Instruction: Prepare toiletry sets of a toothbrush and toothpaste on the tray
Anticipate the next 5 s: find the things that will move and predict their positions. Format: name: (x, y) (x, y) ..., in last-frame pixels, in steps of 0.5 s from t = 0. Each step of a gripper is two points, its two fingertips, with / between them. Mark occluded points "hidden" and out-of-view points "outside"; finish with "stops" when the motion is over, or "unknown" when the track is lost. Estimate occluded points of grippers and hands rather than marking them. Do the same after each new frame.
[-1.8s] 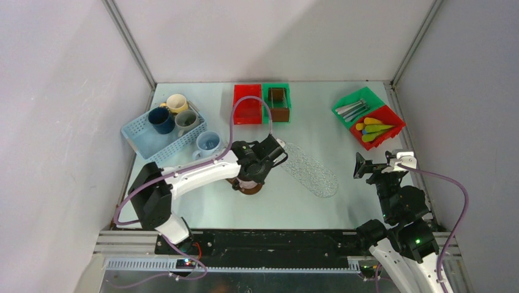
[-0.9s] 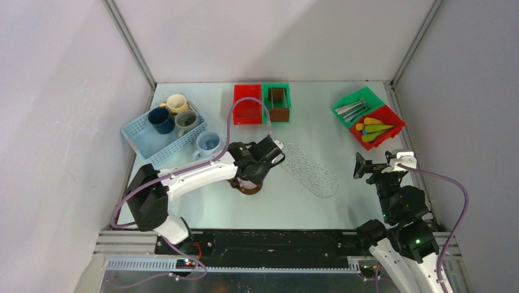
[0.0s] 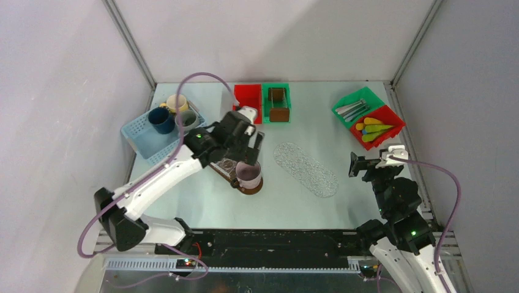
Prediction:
gray mug: (187, 122) (187, 122) (187, 122) (187, 122) (187, 122) (186, 121) (192, 116) (214, 108) (242, 107) (278, 122) (290, 138)
robot's left gripper: (231, 149)/(255, 157) (180, 139)/(205, 134) (162, 136)/(185, 125) (161, 117)/(177, 108) (169, 123)/(177, 119) (177, 125)/(177, 125) (169, 115)/(169, 115) (179, 107)/(179, 107) (229, 103)/(229, 103) (271, 121)/(271, 121) (280, 129)/(280, 129)
robot's right gripper: (352, 152)/(380, 150) (344, 147)/(372, 145) (343, 134)/(369, 137) (344, 133)/(370, 136) (346, 133)/(373, 136) (349, 133)/(376, 136) (354, 135)/(382, 139) (359, 143)/(387, 147) (360, 150)/(388, 155) stops

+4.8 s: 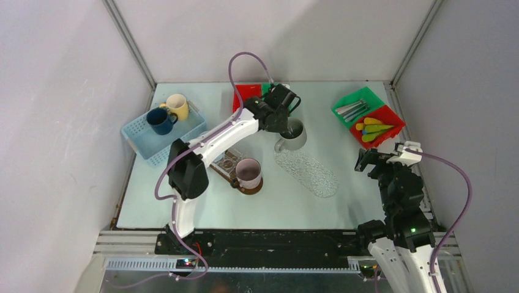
gray mug: (291, 135) (288, 143) (286, 148) stops
robot's left gripper: (280, 129)/(280, 129) (278, 137)/(278, 137) (278, 143)/(278, 143) (274, 142)/(284, 143) (260, 121)/(283, 123) (187, 99)/(211, 90) (143, 126)/(159, 109) (153, 130)/(156, 113) (160, 132)/(160, 118) (164, 130)/(164, 129) (160, 123)/(160, 122)

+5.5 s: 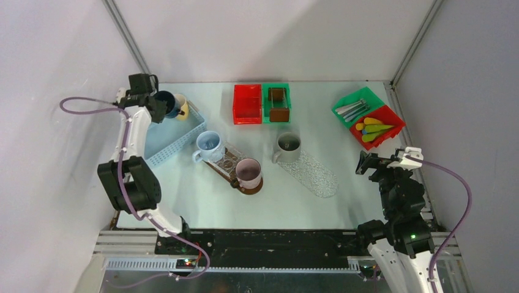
dark blue mug: (165, 104) (202, 107) (249, 123) (295, 144) (305, 156) (311, 164) stops
robot's left gripper: (164, 115)/(164, 114) (191, 111)/(193, 110) (239, 119)/(241, 119) (287, 142)/(288, 142) (301, 153)/(302, 154) (300, 161)/(302, 161) (296, 163)/(308, 167) (287, 141)/(309, 148) (211, 112)/(237, 110) (154, 130)/(182, 120) (148, 134)/(174, 123)
robot's right gripper: (362, 151)/(391, 154) (361, 151)/(389, 154) (359, 152)/(387, 155) (359, 152)/(387, 155) (359, 152)/(388, 155) (358, 152)/(386, 155) (358, 152)/(386, 155) (347, 151)/(373, 152) (328, 156)/(349, 153) (322, 163)/(331, 161) (321, 161)/(322, 161)

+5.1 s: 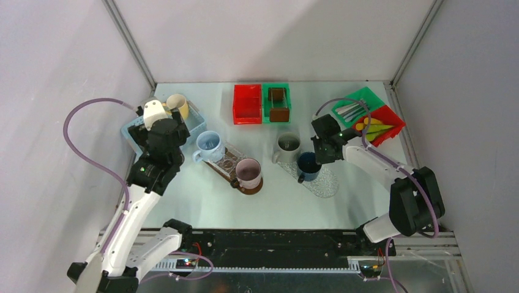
robot's left gripper: (146, 134)/(173, 122) (145, 135)/(171, 122) (144, 135)/(171, 122) (144, 134)/(171, 122) (144, 134)/(170, 122) (146, 133)/(173, 122) (148, 123)/(172, 111) (146, 101)/(168, 93) (157, 95)/(173, 93) (168, 102)/(178, 101) (168, 111)/(174, 109)
robot's right gripper: (320, 162)/(321, 162) (323, 165)/(324, 165) (321, 162)/(321, 162) (320, 162)/(320, 162) (319, 161)/(320, 161) (312, 156)/(324, 158) (326, 133)/(352, 137) (346, 136)/(374, 139) (347, 139)/(375, 142) stops

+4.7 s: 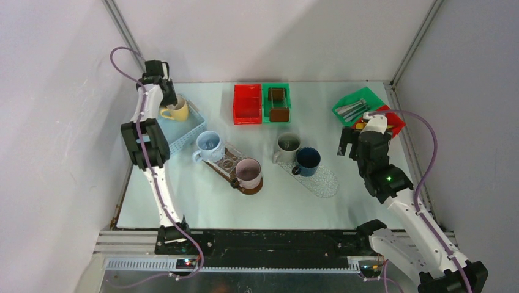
yellow mug: (175, 108) (177, 109) (177, 109) (174, 101) (172, 93) (206, 106) (242, 120) (272, 132) (278, 138) (286, 144) (305, 151)
robot's left gripper: (168, 106)/(175, 104) (166, 112)/(174, 108) (164, 106)/(169, 104) (168, 108)/(168, 108) (161, 92)/(161, 92) (209, 102)/(209, 102) (245, 119)/(245, 119) (263, 126)/(263, 126) (272, 133)/(272, 133) (277, 133)/(278, 133) (256, 120)/(282, 124)
robot's right gripper: (345, 140)/(372, 143) (344, 141)/(371, 143) (343, 141)/(370, 143) (335, 143)/(361, 143) (329, 141)/(354, 139) (321, 136)/(345, 131) (299, 136)/(322, 130) (289, 133)/(309, 130) (286, 136)/(300, 134) (297, 136)/(297, 136) (318, 146)/(319, 146)

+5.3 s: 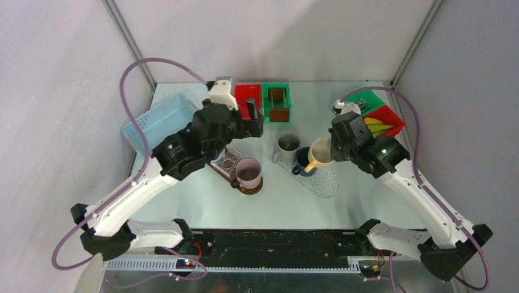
yellow mug: (319, 154) (322, 163) (324, 172) stops
brown wooden holder with clear sides: (278, 105) (278, 105) (278, 105) (278, 105) (278, 105) (278, 105) (278, 105) (278, 105) (278, 105) (277, 102) (275, 93)
robot's left gripper: (234, 115)/(262, 115) (183, 115)/(211, 111) (160, 118)/(190, 111) (152, 119)/(181, 110) (152, 118)/(180, 109) (152, 118)/(180, 108) (154, 118)/(182, 108) (156, 117)/(184, 108) (160, 119)/(187, 110) (160, 119)/(187, 111) (169, 115)/(195, 107)
robot's right gripper: (335, 150)/(335, 150) (345, 168)/(346, 168) (336, 172)/(337, 171) (336, 171)/(336, 171) (333, 171)/(339, 171) (328, 147)/(351, 146) (307, 108)/(330, 110) (285, 96)/(303, 96) (284, 103)/(289, 102) (286, 104)/(286, 104) (290, 91)/(290, 91)

